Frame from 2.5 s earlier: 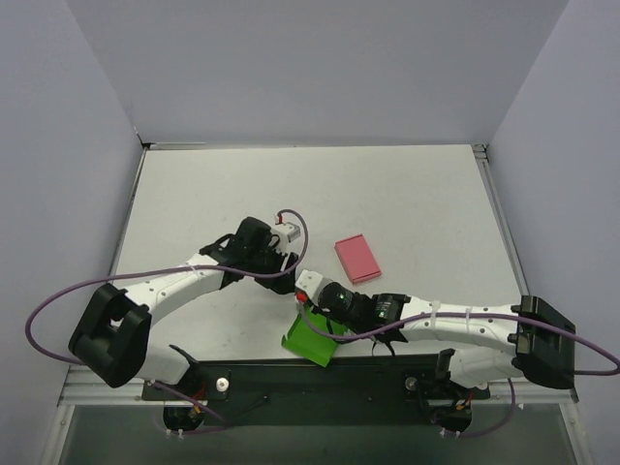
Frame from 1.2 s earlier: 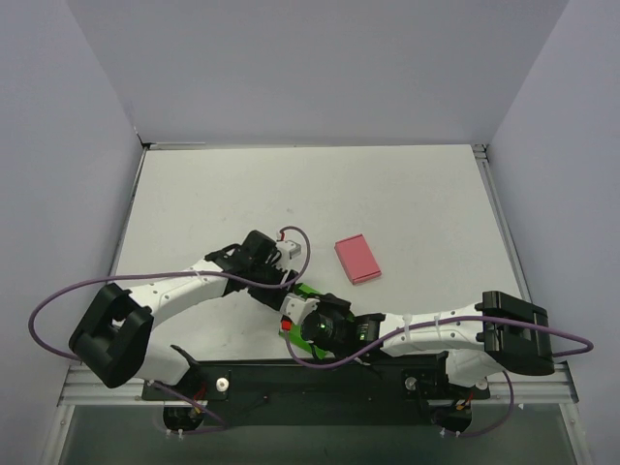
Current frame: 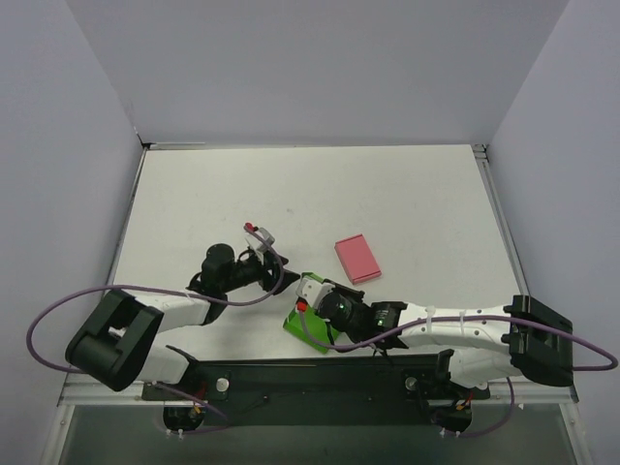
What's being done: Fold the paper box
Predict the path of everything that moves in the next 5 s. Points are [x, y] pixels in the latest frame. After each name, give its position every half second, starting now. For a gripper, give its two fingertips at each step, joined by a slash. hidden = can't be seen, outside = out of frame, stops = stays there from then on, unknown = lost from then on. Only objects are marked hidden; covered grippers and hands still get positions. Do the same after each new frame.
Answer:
green paper box: [315, 314] [313, 312] [320, 300] [319, 293] [319, 291] [319, 290] [320, 288] stops
robot's left gripper: [287, 260]/[300, 275] [285, 265]/[297, 278] [279, 263]/[292, 275] [275, 257]/[287, 266] [275, 260]/[287, 266] [284, 268]/[294, 272] [292, 261]/[301, 267] [296, 261]/[303, 267] [297, 259]/[303, 265] [302, 257]/[308, 263] [305, 254]/[313, 262]
robot's right gripper: [337, 290]/[338, 287] [337, 290]/[337, 290] [330, 280]/[330, 280] [325, 271]/[325, 271] [327, 272]/[327, 271] [328, 272]/[328, 271] [330, 272]/[330, 271] [334, 268]/[334, 268] stops

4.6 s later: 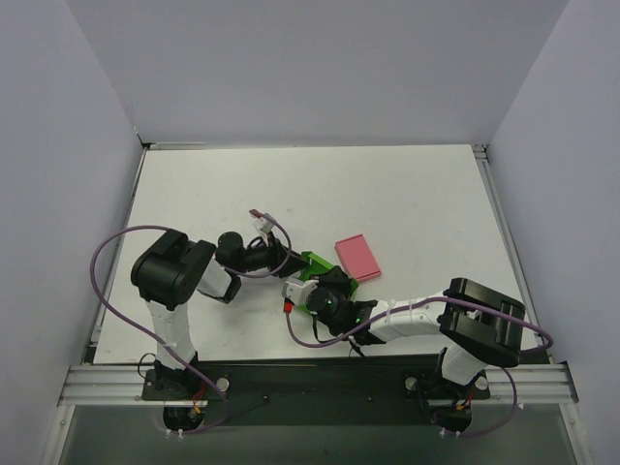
green paper box: [324, 286] [324, 286] [323, 286] [321, 286] [310, 290] [307, 289] [305, 289] [308, 288] stops
robot's left gripper: [303, 257]/[309, 264] [307, 251]/[315, 258] [307, 250]/[313, 255] [303, 255]/[309, 259] [291, 253]/[298, 258] [282, 256]/[290, 259] [278, 259]/[286, 262] [278, 264]/[286, 267] [278, 264]/[296, 272] [261, 255]/[284, 264] [256, 279]/[277, 281]
robot's right gripper: [335, 268]/[335, 268] [335, 268]/[335, 267] [336, 268]/[336, 267] [334, 269]/[335, 267] [336, 262]/[355, 252] [310, 270]/[323, 277] [313, 262]/[320, 272] [318, 258]/[321, 264] [316, 257]/[316, 257] stops

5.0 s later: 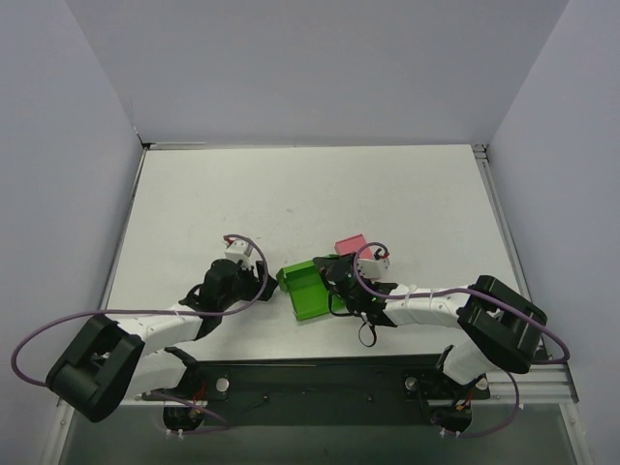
green paper box: [313, 288] [314, 288] [316, 288] [315, 289] [315, 289] [316, 289] [319, 287] [321, 285] [322, 283] stops
robot's left gripper: [257, 280]/[277, 282] [271, 282]/[289, 288] [281, 274]/[293, 281] [272, 275]/[289, 285] [272, 282]/[284, 288] [281, 282]/[290, 288] [287, 281]/[293, 286] [290, 278]/[296, 282] [293, 275]/[298, 279] [296, 270]/[303, 274] [297, 269]/[303, 272]
robot's right gripper: [316, 260]/[316, 260] [317, 260]/[317, 260] [317, 260]/[317, 260] [317, 260]/[317, 260] [317, 260]/[317, 260] [317, 260]/[317, 260] [319, 259]/[319, 259] [321, 257]/[321, 257] [325, 257]/[325, 257] stops

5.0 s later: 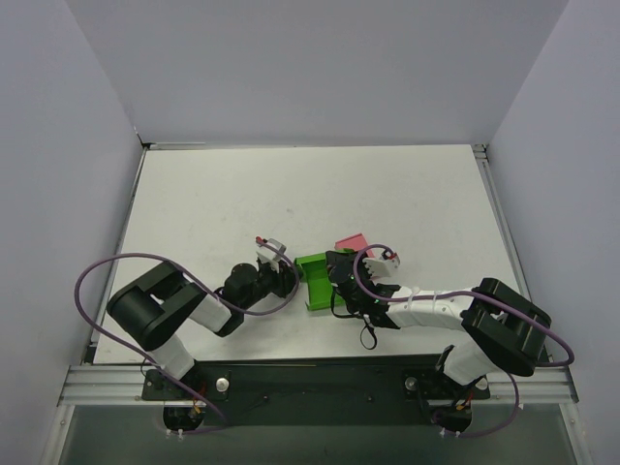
green paper box: [324, 280] [318, 279] [315, 280] [312, 281] [313, 280] [308, 286] [304, 288] [302, 288] [297, 285] [294, 285] [293, 291]
robot's left gripper: [297, 269]/[303, 272] [297, 266]/[300, 267] [296, 261]/[299, 262] [290, 258]/[293, 259] [291, 258]/[294, 259] [284, 269]/[287, 269] [283, 272]/[285, 272] [282, 272]/[284, 272] [277, 264]/[280, 264] [278, 264]/[280, 265] [267, 267]/[281, 271]
robot's right gripper: [328, 254]/[328, 254] [326, 256]/[326, 256] [325, 256]/[325, 256] [323, 261]/[323, 261] [322, 262]/[332, 270] [336, 278]/[358, 280] [332, 285]/[349, 282] [342, 276]/[342, 276] [336, 278]/[336, 278] [334, 279]/[334, 279] [332, 283]/[332, 283]

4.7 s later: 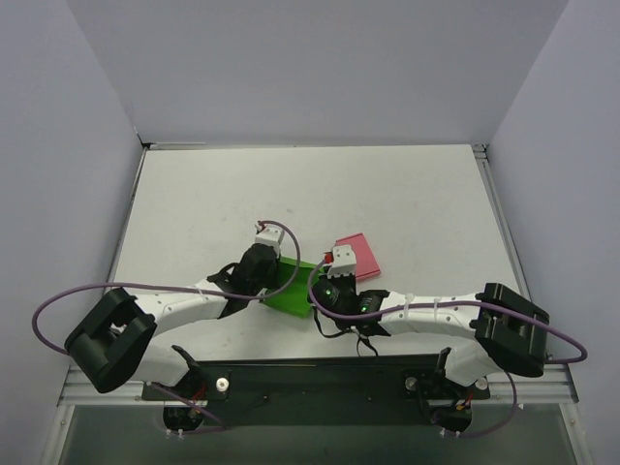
green paper box: [294, 287] [293, 294] [293, 309] [293, 314] [295, 313] [296, 312] [306, 310] [307, 314] stops
robot's left gripper: [275, 268]/[278, 269] [266, 266]/[286, 271] [281, 272]/[297, 286] [283, 276]/[298, 292] [284, 278]/[296, 291] [290, 286]/[295, 291] [298, 290]/[298, 291] [302, 299]/[302, 300] [297, 294]/[298, 295] stops
robot's right gripper: [333, 281]/[333, 281] [331, 283]/[331, 283] [319, 287]/[320, 287] [317, 289]/[317, 289] [318, 288]/[318, 288] [320, 289]/[320, 289] [329, 281]/[346, 277] [327, 285]/[328, 285] [320, 289]/[321, 289] [318, 281]/[318, 281] [318, 290]/[318, 290]

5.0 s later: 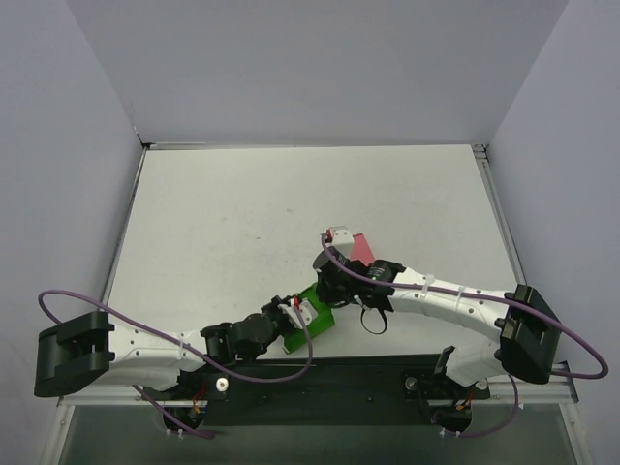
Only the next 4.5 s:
green paper box: [308, 317] [308, 316] [307, 315] [306, 317] [305, 319] [304, 320] [306, 318] [304, 321] [300, 324] [297, 324]
robot's right gripper: [318, 290]/[318, 290] [310, 289]/[311, 289] [321, 291]/[331, 290] [324, 300]/[333, 298] [318, 304]/[323, 303] [312, 307]/[319, 305] [333, 286]/[344, 284] [323, 293]/[331, 291] [320, 301]/[326, 300] [322, 298]/[327, 298]

